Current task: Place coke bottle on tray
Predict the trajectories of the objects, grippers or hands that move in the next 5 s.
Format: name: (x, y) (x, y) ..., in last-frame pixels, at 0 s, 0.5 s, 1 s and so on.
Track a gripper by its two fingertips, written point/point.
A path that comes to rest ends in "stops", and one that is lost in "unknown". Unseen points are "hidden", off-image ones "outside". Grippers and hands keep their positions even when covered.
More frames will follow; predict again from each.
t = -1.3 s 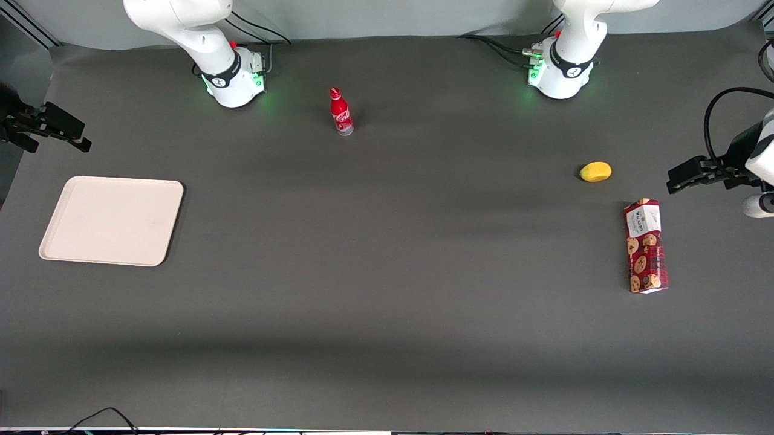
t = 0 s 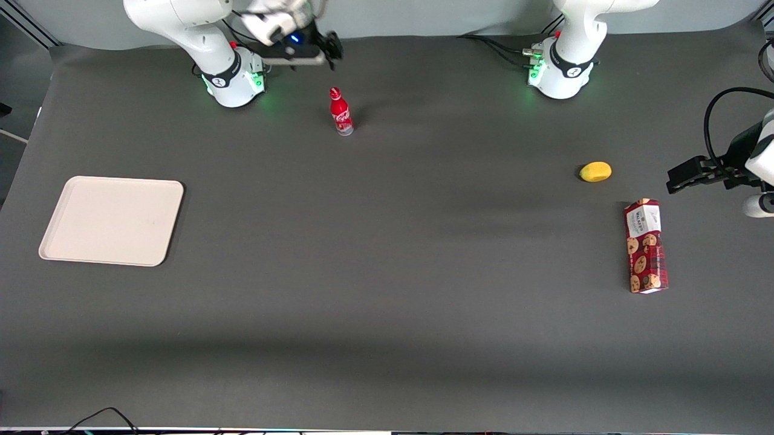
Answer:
red coke bottle: (341, 112) (341, 112) (342, 113) (343, 114) (330, 108) (193, 111) (72, 140) (49, 190) (54, 207) stops
gripper: (293, 65)/(329, 65) (322, 93)/(353, 95) (328, 94)/(351, 96) (336, 95)/(346, 96) (324, 88)/(335, 89) (204, 72)/(218, 70) (29, 112)/(44, 109) (6, 179)/(20, 176) (29, 197)/(41, 193) (22, 199)/(49, 189) outside/(28, 176)

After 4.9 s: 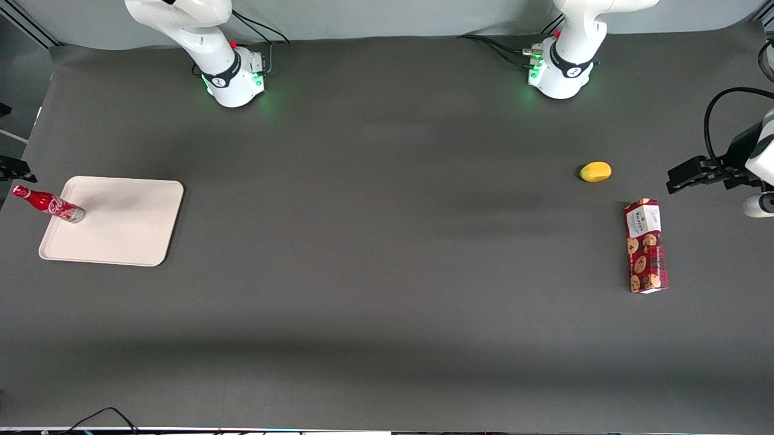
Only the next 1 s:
gripper: outside/(34, 180) (4, 156)/(48, 142) (88, 97)/(140, 92)

